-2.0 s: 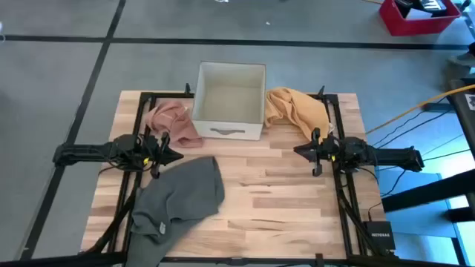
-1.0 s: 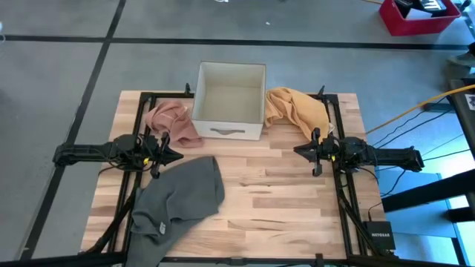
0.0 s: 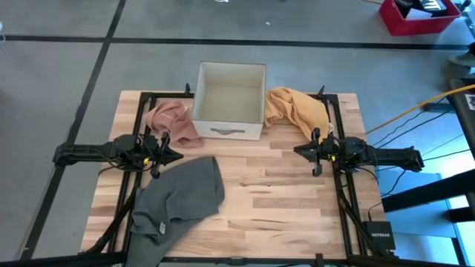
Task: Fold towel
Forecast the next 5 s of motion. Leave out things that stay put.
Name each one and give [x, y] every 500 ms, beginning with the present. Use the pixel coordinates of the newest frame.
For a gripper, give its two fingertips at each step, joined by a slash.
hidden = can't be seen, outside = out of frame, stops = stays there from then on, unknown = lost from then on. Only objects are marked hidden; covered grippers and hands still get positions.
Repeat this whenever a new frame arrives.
robot's left gripper: [184, 158]/[184, 158] [182, 153]/[182, 153] [178, 139]/[178, 139] [194, 174]/[194, 174] [188, 206]/[188, 206] [189, 206]/[191, 210] [183, 213]/[185, 220] [174, 215]/[175, 222] [179, 206]/[180, 210] [201, 181]/[201, 182] [222, 163]/[222, 164]
robot's right gripper: [293, 151]/[293, 149] [293, 151]/[293, 149] [294, 148]/[294, 146] [294, 148]/[294, 146] [295, 152]/[294, 150] [295, 153]/[294, 151] [292, 150]/[292, 148] [289, 155]/[289, 147] [290, 152]/[290, 143] [291, 154]/[289, 145] [268, 178]/[266, 168]

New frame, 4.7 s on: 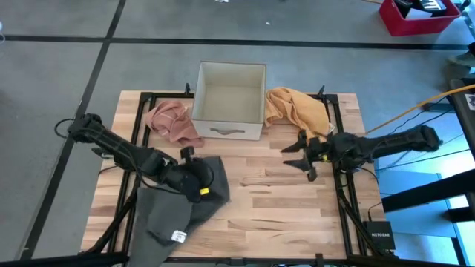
dark gray towel: [175, 206] [182, 206] [188, 205] [188, 205] [188, 205] [188, 205] [188, 205] [188, 205] [192, 203] stops
robot's left gripper: [211, 171]/[211, 171] [224, 162]/[224, 163] [225, 160]/[225, 161] [225, 160]/[225, 161] [224, 158]/[224, 159] [224, 157]/[224, 157] [224, 157]/[224, 157] [225, 155]/[226, 157] [215, 186]/[215, 195] [206, 212]/[206, 217] [201, 211]/[201, 216]
robot's right gripper: [282, 164]/[280, 154] [264, 184]/[264, 173] [252, 193]/[251, 182] [250, 191]/[250, 181] [252, 197]/[252, 187] [249, 188]/[251, 178] [250, 184]/[252, 175] [252, 173]/[252, 173] [266, 158]/[266, 157] stops

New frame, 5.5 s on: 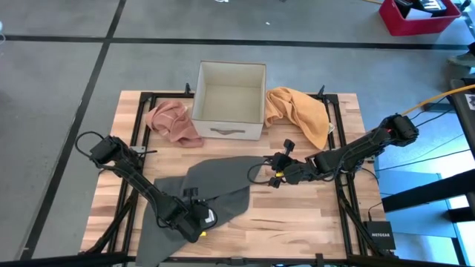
dark gray towel: [193, 202] [193, 202] [193, 202] [193, 202] [193, 202] [193, 202] [193, 202] [193, 202] [202, 202] [213, 202] [225, 201]
robot's left gripper: [202, 209]/[202, 214] [204, 202]/[204, 207] [194, 188]/[195, 189] [185, 179]/[185, 180] [187, 180]/[191, 187] [201, 209]/[202, 218] [202, 205]/[202, 214] [201, 206]/[200, 214] [206, 200]/[206, 206] [208, 202]/[208, 202] [197, 182]/[197, 182]
robot's right gripper: [263, 158]/[263, 157] [263, 157]/[263, 157] [263, 158]/[263, 157] [263, 159]/[263, 159] [263, 159]/[263, 159] [264, 160]/[264, 159] [264, 158]/[264, 158] [264, 158]/[264, 158] [264, 158]/[264, 158] [267, 158]/[267, 157] [289, 139]/[289, 139]

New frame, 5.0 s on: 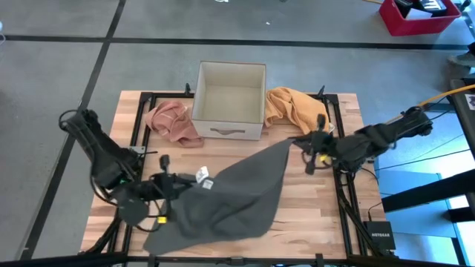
dark gray towel: [225, 201] [230, 180] [236, 159] [225, 135] [228, 137] [230, 158] [232, 191] [234, 197] [236, 195] [231, 174] [228, 185]
robot's left gripper: [197, 182]/[197, 182] [185, 177]/[185, 177] [166, 133]/[166, 133] [136, 86]/[136, 87] [161, 105]/[161, 105] [179, 145]/[179, 145] [172, 208]/[172, 208] [139, 214]/[139, 215] [115, 166]/[115, 167] [137, 142]/[137, 143] [137, 174]/[137, 175]
robot's right gripper: [289, 139]/[289, 139] [302, 119]/[302, 118] [324, 89]/[325, 89] [332, 78]/[332, 78] [322, 90]/[322, 90] [302, 129]/[302, 129] [298, 175]/[298, 175] [313, 206]/[313, 206] [332, 128]/[332, 128] [329, 89]/[330, 88] [326, 120]/[327, 119]

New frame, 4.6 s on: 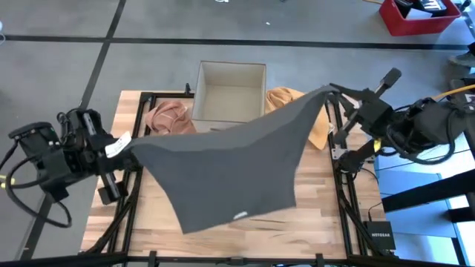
dark gray towel: [230, 168] [228, 189] [225, 208] [234, 213] [244, 204] [236, 198] [232, 199] [231, 198] [231, 194] [231, 186] [232, 193]
robot's left gripper: [138, 139]/[138, 139] [129, 191]/[129, 192] [98, 225]/[98, 225] [104, 199]/[104, 200] [170, 172]/[170, 173] [176, 159]/[176, 159] [171, 154]/[171, 154] [171, 164]/[171, 164] [170, 157]/[170, 158] [167, 143]/[167, 144] [166, 136]/[167, 136]
robot's right gripper: [329, 87]/[329, 86] [328, 135]/[328, 135] [337, 176]/[338, 175] [342, 139]/[343, 139] [314, 129]/[314, 129] [298, 137]/[299, 136] [293, 138]/[293, 138] [274, 150]/[274, 150] [279, 125]/[279, 125] [283, 113]/[283, 112] [279, 115]/[279, 115]

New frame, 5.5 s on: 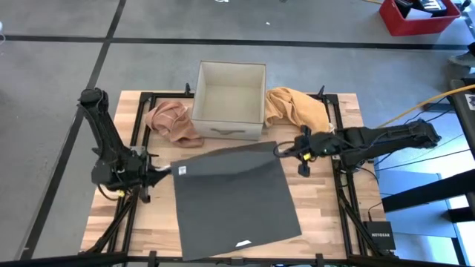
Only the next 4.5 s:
dark gray towel: [233, 200] [235, 205] [236, 205] [237, 205] [236, 210] [236, 213] stops
robot's left gripper: [171, 173]/[171, 173] [177, 190]/[177, 190] [200, 200]/[200, 200] [197, 210]/[197, 210] [187, 231]/[187, 231] [181, 241]/[181, 241] [179, 242]/[179, 242] [171, 244]/[171, 251] [194, 226]/[195, 232] [200, 208]/[201, 214]
robot's right gripper: [284, 154]/[284, 154] [292, 177]/[292, 176] [294, 183]/[294, 183] [297, 197]/[297, 197] [301, 220]/[301, 220] [301, 233]/[301, 233] [302, 237]/[301, 234] [305, 240]/[302, 232] [292, 235]/[290, 226] [276, 212]/[275, 204]

